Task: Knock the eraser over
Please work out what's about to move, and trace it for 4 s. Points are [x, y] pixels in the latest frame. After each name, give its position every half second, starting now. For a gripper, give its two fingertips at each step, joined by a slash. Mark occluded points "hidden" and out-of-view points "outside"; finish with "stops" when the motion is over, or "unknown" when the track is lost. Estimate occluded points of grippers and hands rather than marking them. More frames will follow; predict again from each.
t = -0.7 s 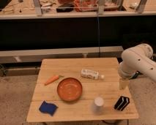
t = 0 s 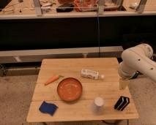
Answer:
black eraser with white stripes: [122, 103] [122, 103] [122, 103] [122, 104] [122, 106] [123, 106] [123, 104] [118, 109] [117, 110]
robot's right gripper: [120, 90]/[116, 73] [120, 90]/[116, 73] [120, 91]/[116, 73] [120, 96]/[115, 79] [119, 99]/[114, 82] [119, 99]/[115, 82] [120, 99]/[115, 81] [119, 100]/[115, 84] [118, 103]/[114, 86]

